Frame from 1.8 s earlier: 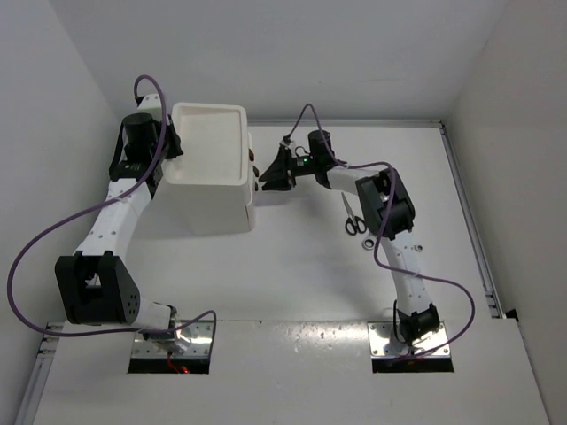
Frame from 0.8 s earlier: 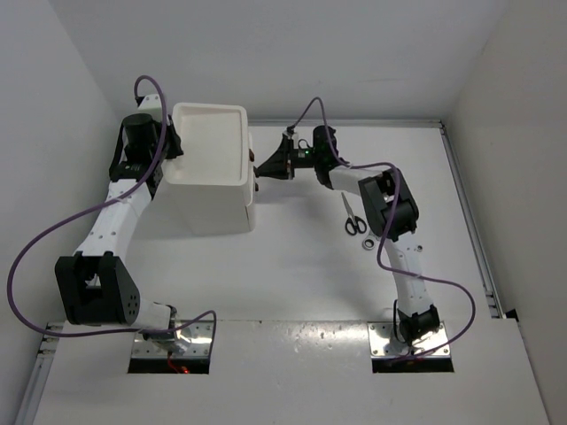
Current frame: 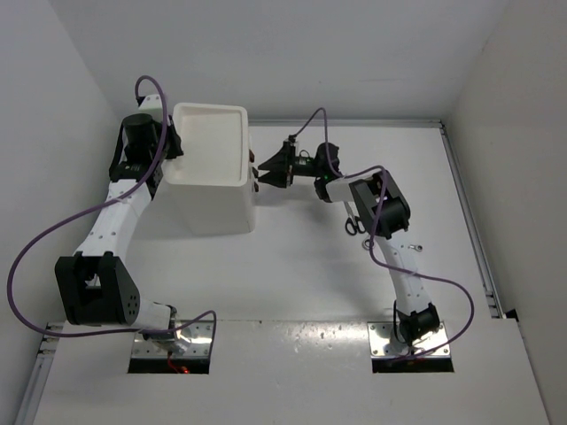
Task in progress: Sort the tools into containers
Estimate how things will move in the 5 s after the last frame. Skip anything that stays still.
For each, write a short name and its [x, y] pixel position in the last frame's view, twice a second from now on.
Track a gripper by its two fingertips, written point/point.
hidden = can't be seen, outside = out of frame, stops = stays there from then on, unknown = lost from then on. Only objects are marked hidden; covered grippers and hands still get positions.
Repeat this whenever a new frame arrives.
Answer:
white drawer with brown handle: [221, 157] [221, 157] [221, 157] [221, 157] [221, 157] [221, 157] [225, 157] [245, 157] [271, 161] [278, 164] [279, 164]
robot's right gripper: [260, 168]/[259, 178] [262, 153]/[261, 162] [257, 149]/[255, 159] [254, 148]/[253, 159] [254, 153]/[253, 163] [253, 152]/[252, 160] [251, 154]/[251, 154] [274, 151]/[274, 151] [308, 156]/[308, 156] [337, 156]/[340, 163] [369, 182]/[373, 182]

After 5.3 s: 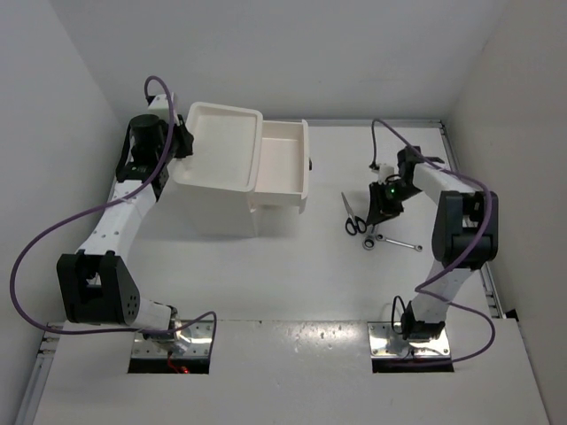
white drawer with brown handle: [279, 164] [279, 164] [279, 164] [279, 164] [279, 164] [279, 164] [279, 163] [278, 162] [278, 162] [276, 162] [262, 160]
black-handled scissors: [353, 216] [353, 216] [352, 215] [351, 214] [350, 200] [342, 145] [295, 124] [275, 149] [277, 164] [276, 163] [269, 162]
robot's right gripper: [367, 223]/[371, 223] [355, 230]/[363, 228] [352, 230]/[360, 228] [350, 227]/[358, 226] [355, 221]/[355, 221] [351, 154]/[352, 154] [284, 146]/[285, 146] [272, 152]/[281, 153] [324, 130]/[335, 132] [317, 171]/[323, 173] [295, 165]/[301, 166]

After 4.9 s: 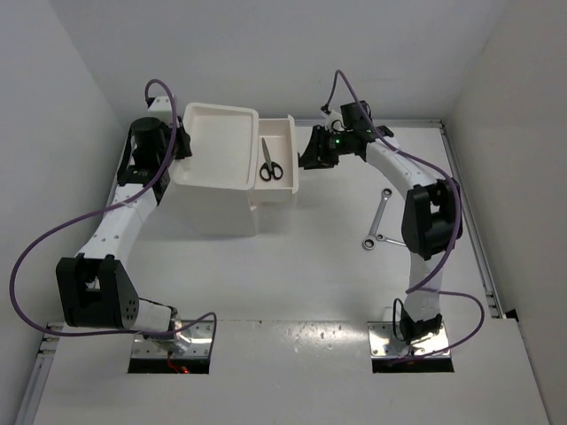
white drawer cabinet with tray top: [216, 169] [217, 169] [221, 168] [251, 172] [265, 171] [271, 173] [276, 175] stops
white drawer with brown handle: [268, 160] [233, 160] [234, 159] [262, 163] [277, 162] [280, 163] stops
robot's left gripper: [185, 139]/[190, 139] [187, 141]/[192, 141] [193, 140]/[197, 140] [226, 140]/[230, 141] [240, 142]/[244, 142] [242, 146]/[247, 146] [241, 149]/[257, 150] [236, 145]/[260, 147] [184, 108]/[222, 106] [146, 150]/[181, 141] [141, 156]/[173, 144]
robot's right gripper: [297, 165]/[303, 167] [263, 174]/[269, 175] [267, 174]/[274, 175] [302, 156]/[309, 158] [309, 155]/[317, 158] [311, 154]/[319, 156] [313, 153]/[322, 156] [328, 139]/[340, 138] [367, 169]/[385, 171] [375, 205]/[388, 208] [374, 216]/[385, 220]

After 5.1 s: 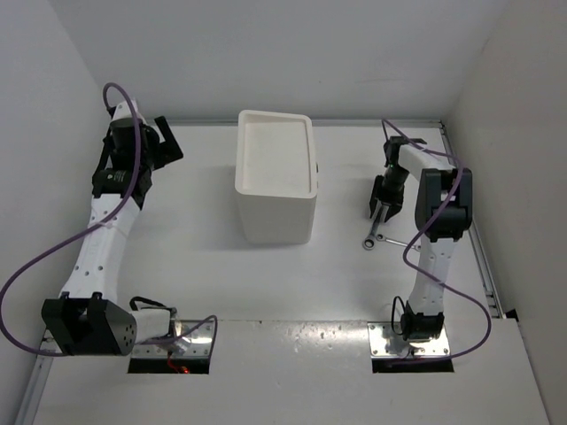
large silver wrench: [377, 219] [377, 219] [377, 219] [376, 208] [374, 175] [372, 115] [321, 115] [281, 140] [278, 155] stops
robot's left gripper: [140, 156]/[172, 144] [139, 157]/[171, 144] [140, 159]/[170, 146] [143, 160]/[173, 147] [144, 161]/[174, 148] [146, 162]/[175, 149] [147, 162]/[176, 149] [147, 164]/[176, 151] [146, 166]/[175, 153] stops
robot's right gripper: [373, 217]/[385, 221] [375, 216]/[384, 219] [380, 218]/[381, 218] [376, 216]/[377, 216] [372, 188]/[373, 188] [375, 115]/[377, 114] [306, 103]/[307, 103] [283, 138]/[284, 137] [278, 153]/[279, 152] [274, 153]/[280, 150] [286, 143]/[302, 138]

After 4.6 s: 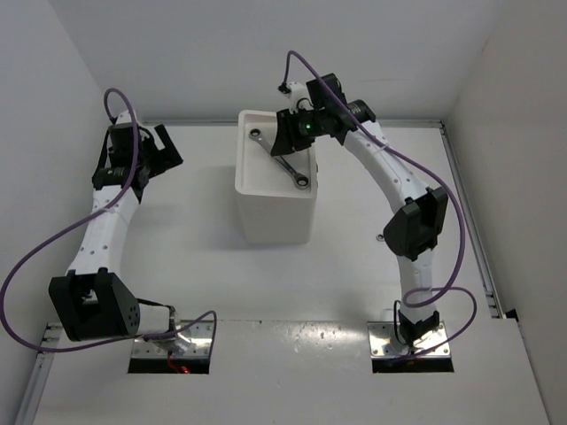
small silver wrench: [400, 243] [400, 243] [400, 243] [400, 243] [400, 243] [400, 243] [400, 243] [399, 224] [390, 169] [346, 116] [290, 122]
robot's left gripper: [147, 167]/[176, 154] [150, 166]/[180, 156] [156, 162]/[187, 159] [161, 171]/[191, 171] [164, 177]/[192, 176] [165, 179]/[192, 178] stops
robot's right gripper: [274, 152]/[280, 150] [300, 131]/[317, 124] [388, 202]/[397, 191] [403, 235]/[406, 228] [405, 242]/[406, 237] [405, 248]/[407, 243] [406, 247]/[406, 246] [402, 230]/[402, 229] [400, 181]/[401, 181] [341, 116]/[341, 115] [295, 129]/[295, 129]

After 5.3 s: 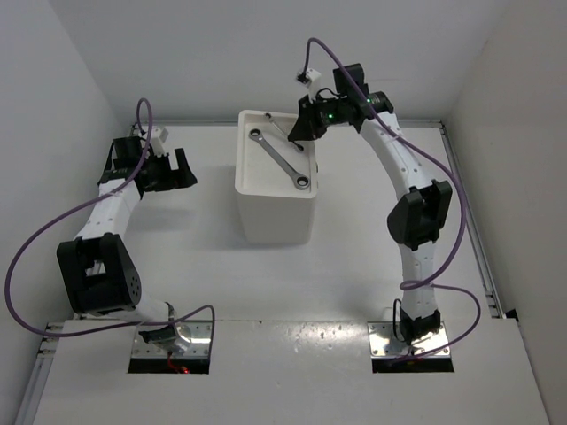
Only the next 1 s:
small silver wrench: [283, 131] [283, 142] [286, 147]
robot's right gripper: [290, 137]/[290, 137] [288, 142]/[288, 142] [292, 154]/[298, 148]

